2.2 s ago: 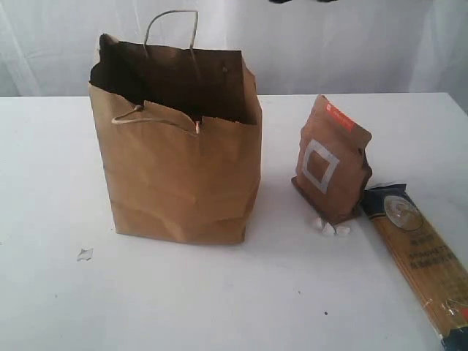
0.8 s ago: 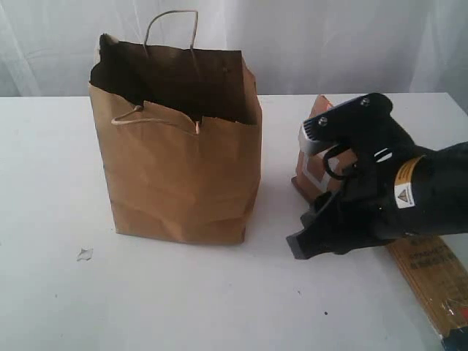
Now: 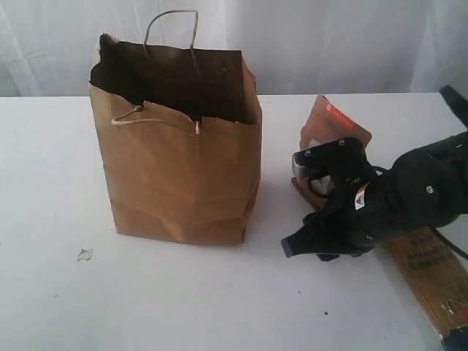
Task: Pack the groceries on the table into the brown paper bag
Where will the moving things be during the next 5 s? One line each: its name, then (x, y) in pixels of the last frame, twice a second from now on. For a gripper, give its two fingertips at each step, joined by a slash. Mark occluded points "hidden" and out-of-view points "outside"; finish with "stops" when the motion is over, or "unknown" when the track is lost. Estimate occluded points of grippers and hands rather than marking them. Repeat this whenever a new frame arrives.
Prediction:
robot's right gripper: (304, 244)/(330, 234) (326, 239)/(352, 234) (335, 226)/(361, 225) (330, 230)/(356, 228) (338, 231)/(346, 231) (341, 234)/(345, 233) (324, 217)/(328, 216) (323, 165)/(327, 164) (283, 53)/(288, 52) (213, 63)/(217, 60) (208, 55)/(230, 41)

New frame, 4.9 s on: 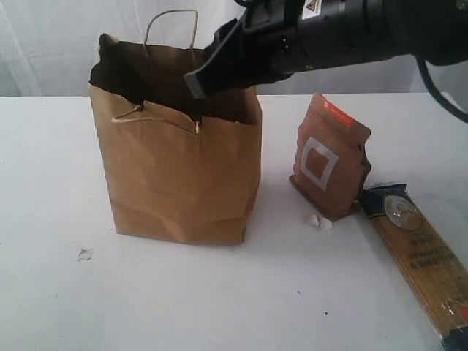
robot's right gripper: (204, 63)/(225, 51) (244, 13)/outside outside (404, 134)/(432, 120) (361, 202)/(384, 200) (324, 219)/(348, 218) (311, 219)/(335, 218) (310, 228)/(333, 226) (320, 222)/(333, 221) (327, 226)/(332, 225) (330, 230)/(334, 230)

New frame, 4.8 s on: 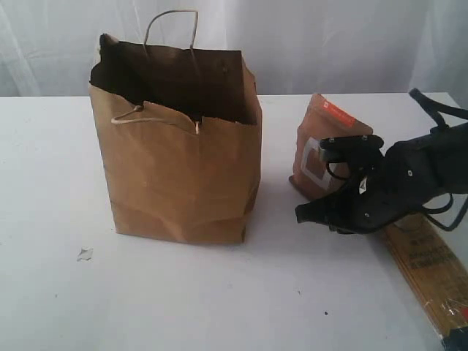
robot's right gripper: (331, 224)/(335, 224) (314, 201)/(319, 200) (291, 115)/(295, 114) (240, 44)/(245, 42) (215, 83)/(219, 82) (201, 102)/(205, 100) (203, 99)/(207, 97) (199, 107)/(212, 99) (195, 80)/(216, 69) (244, 29)/(269, 14) (369, 60)/(401, 49)

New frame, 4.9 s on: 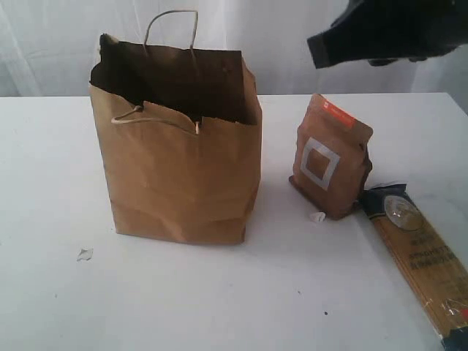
robot's right gripper: (341, 36)/(372, 22) (373, 189)/(401, 181) (364, 209)/(404, 193) (334, 210)/(374, 194) (308, 219)/(344, 213) (286, 217)/(317, 211) (299, 216)/(329, 211) (297, 209)/(326, 205) (299, 219)/(325, 215) (308, 221)/(319, 219) (305, 226)/(309, 225)

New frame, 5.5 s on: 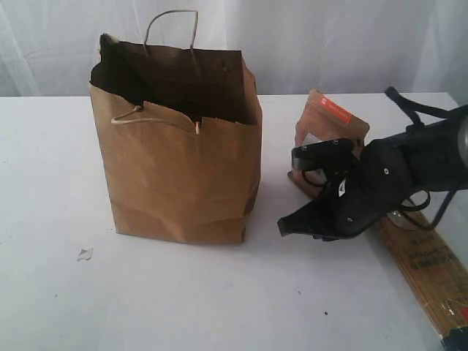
brown pouch with white square: (330, 153) (330, 153) (330, 153) (330, 153) (330, 153) (330, 153) (330, 153) (330, 153) (330, 153) (330, 153) (335, 129)
white garlic clove: hidden hidden hidden (298, 99) (267, 38) (227, 48) hidden hidden hidden hidden hidden
robot's right gripper: (315, 231)/(318, 230) (314, 221)/(318, 220) (295, 195)/(298, 194) (306, 108)/(309, 107) (251, 33)/(255, 32) (215, 76)/(219, 74) (198, 74)/(233, 58) (259, 48)/(297, 29) (357, 79)/(395, 64) (321, 119)/(364, 105) (334, 129)/(338, 128)

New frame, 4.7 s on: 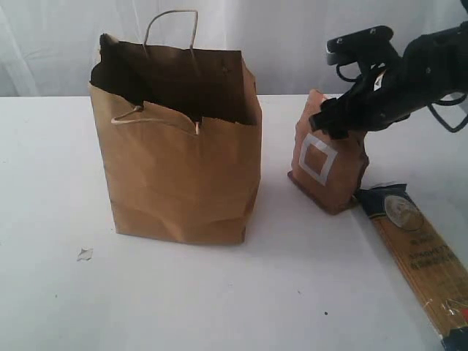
brown pouch with white square: (330, 153) (339, 113) (347, 72) (316, 6) (203, 15) (177, 27) (205, 63) (228, 73) (229, 74) (226, 75) (225, 75)
robot's right gripper: (321, 128)/(361, 116) (342, 112)/(346, 111) (372, 7)/(377, 5) outside outside outside (201, 42)/(204, 39) (235, 45)/(239, 44) (233, 65)/(238, 63) (206, 77)/(245, 67) (198, 26)/(248, 15)

